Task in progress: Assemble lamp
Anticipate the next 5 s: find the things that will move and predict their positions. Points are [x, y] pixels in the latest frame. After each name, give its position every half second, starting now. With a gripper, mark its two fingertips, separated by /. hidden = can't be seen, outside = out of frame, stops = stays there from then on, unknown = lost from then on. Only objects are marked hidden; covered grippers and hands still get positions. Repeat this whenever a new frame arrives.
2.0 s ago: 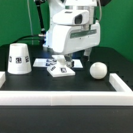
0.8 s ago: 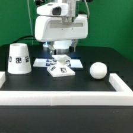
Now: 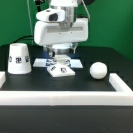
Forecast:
white lamp base: [61, 67] [61, 67] [59, 67] [62, 67] [62, 67] [62, 67] [62, 67] [62, 67] [62, 67] [61, 68] [60, 71]
gripper: [53, 56]/[70, 54] [51, 59]/[67, 57] [53, 59]/[64, 57] [61, 56]/[61, 56] [62, 53]/[63, 53] [57, 54]/[67, 53] [54, 56]/[70, 54] [53, 60]/[69, 58] [54, 62]/[68, 59] [55, 61]/[67, 59] [54, 65]/[67, 63]

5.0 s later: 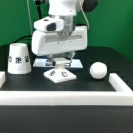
white lamp base: [60, 71] [64, 78] [69, 77] [87, 82] [98, 84] [106, 86] stops
gripper: [54, 65]/[67, 63] [58, 71]/[71, 68] [61, 71]/[77, 69] [79, 75]/[97, 75] [93, 80]/[112, 79] [99, 81]/[118, 80] [94, 79]/[118, 78] [89, 59]/[112, 58] [89, 59]/[111, 58] [90, 59]/[111, 60] [89, 60]/[109, 61]

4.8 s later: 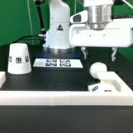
white lamp bulb: [98, 70] [98, 70] [98, 70] [98, 70] [98, 70] [98, 70] [98, 70] [98, 70] [94, 63] [92, 51] [92, 53]
gripper: [90, 59]/[111, 60] [87, 61]/[107, 62] [83, 62]/[103, 63] [86, 61]/[106, 63] [85, 63]/[106, 65] [89, 65]/[109, 68] [90, 69]/[109, 72] [90, 70]/[107, 73] [86, 66]/[103, 68] [83, 53]/[102, 52] [82, 55]/[102, 53]

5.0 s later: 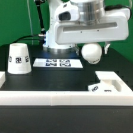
white lamp bulb: [92, 53] [93, 49] [96, 47] [98, 45] [104, 44] [108, 48] [109, 53] [109, 57] stops
gripper: [82, 55]/[102, 53] [82, 49]/[103, 48] [81, 47]/[100, 47] [80, 44]/[99, 46] [101, 39]/[121, 40] [97, 46]/[117, 47] [101, 47]/[120, 48] [99, 54]/[118, 54] [98, 54]/[119, 55] [96, 54]/[119, 54] [97, 47]/[120, 48]

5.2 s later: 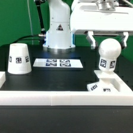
gripper: [98, 48]/[121, 48] [96, 54]/[118, 52] [97, 53]/[120, 51] [97, 53]/[117, 51] [97, 53]/[117, 51] [97, 52]/[118, 53] [98, 51]/[118, 54] [102, 51]/[115, 55] [105, 51]/[114, 56] [102, 53]/[121, 57] [99, 55]/[123, 56]

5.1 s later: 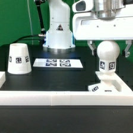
white lamp base: [107, 86] [107, 86] [107, 86] [106, 86] [106, 86] [106, 86] [105, 86] [104, 85] [105, 85] [106, 84] [104, 85]
gripper: [98, 55]/[123, 56] [96, 56]/[123, 53] [97, 56]/[121, 53] [101, 56]/[117, 53] [106, 56]/[109, 53] [106, 57]/[104, 54] [104, 57]/[105, 55] [97, 56]/[109, 55] [95, 56]/[112, 55] [95, 55]/[117, 55] [103, 58]/[123, 57]

